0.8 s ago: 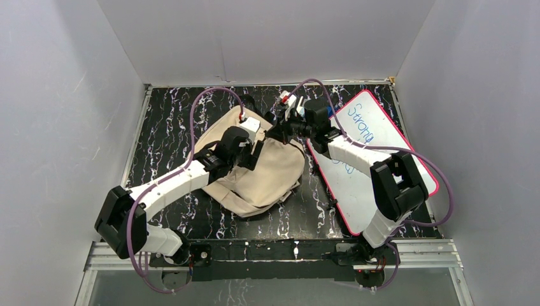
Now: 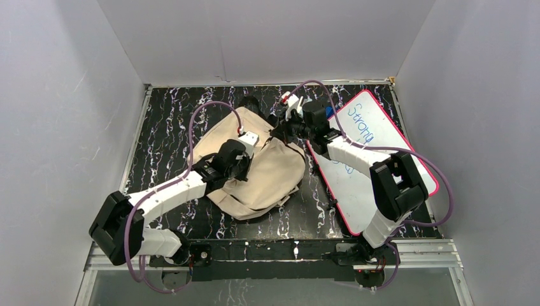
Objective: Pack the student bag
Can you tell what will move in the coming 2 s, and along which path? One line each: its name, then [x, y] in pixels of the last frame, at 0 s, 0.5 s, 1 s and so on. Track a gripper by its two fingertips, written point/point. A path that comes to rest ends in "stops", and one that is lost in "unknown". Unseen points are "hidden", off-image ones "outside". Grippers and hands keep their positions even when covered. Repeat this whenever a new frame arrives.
beige backpack: [251, 165] [249, 166] [245, 163] [228, 134] [218, 132]
robot's left gripper: [249, 169]/[249, 169] [248, 168]/[248, 168] [237, 157]/[237, 157] [208, 113]/[208, 113] [204, 112]/[204, 112]
robot's right gripper: [271, 132]/[271, 132] [278, 130]/[278, 130] [282, 120]/[292, 115] [300, 138]/[311, 134] [306, 159]/[321, 156]

